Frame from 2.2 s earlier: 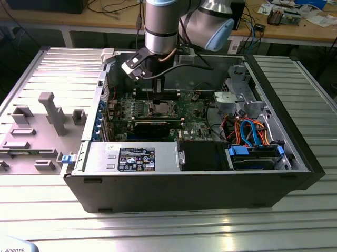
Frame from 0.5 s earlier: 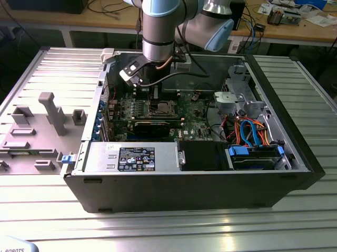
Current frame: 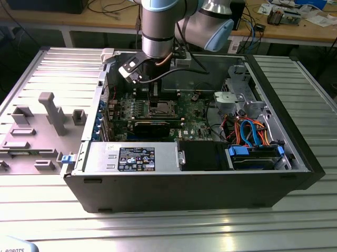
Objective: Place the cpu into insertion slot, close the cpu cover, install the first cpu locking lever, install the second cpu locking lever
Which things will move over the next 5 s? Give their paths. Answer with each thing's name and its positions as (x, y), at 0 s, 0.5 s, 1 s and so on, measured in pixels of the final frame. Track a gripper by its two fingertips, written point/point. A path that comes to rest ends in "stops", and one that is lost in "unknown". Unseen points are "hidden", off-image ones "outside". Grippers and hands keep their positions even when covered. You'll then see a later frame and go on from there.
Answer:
gripper: (154, 106)/(154, 106) (155, 105)/(155, 105) (159, 105)/(159, 105) (161, 105)/(161, 105) (161, 105)/(161, 105) (161, 105)/(161, 105) (161, 104)/(161, 104) (162, 102)/(162, 102) (162, 100)/(162, 100) stops

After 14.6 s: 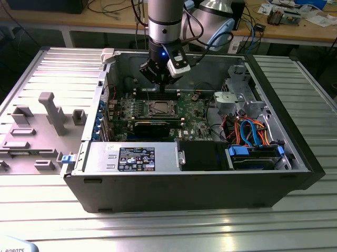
gripper: (162, 92)/(162, 92) (162, 92)/(162, 92) (161, 94)/(161, 94) (158, 94)/(158, 94) (158, 94)/(158, 94) (158, 94)/(157, 94) (157, 94)/(157, 94) (155, 94)/(155, 94) (152, 94)/(152, 94) (152, 94)/(152, 94) (149, 94)/(149, 94)

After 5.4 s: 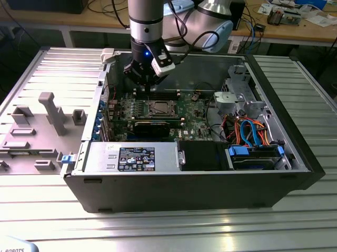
gripper: (148, 94)/(148, 94) (148, 94)/(148, 94) (148, 94)/(148, 94) (148, 94)/(147, 94) (144, 94)/(144, 94) (141, 94)/(141, 94) (141, 91)/(141, 91) (142, 91)/(141, 91) (142, 90)/(142, 90) (143, 89)/(143, 89) (146, 89)/(145, 89)

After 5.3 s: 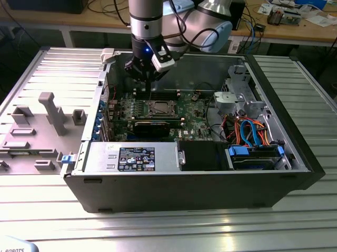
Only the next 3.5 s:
thin metal cpu locking lever: (151, 93) (156, 95) (158, 96) stops

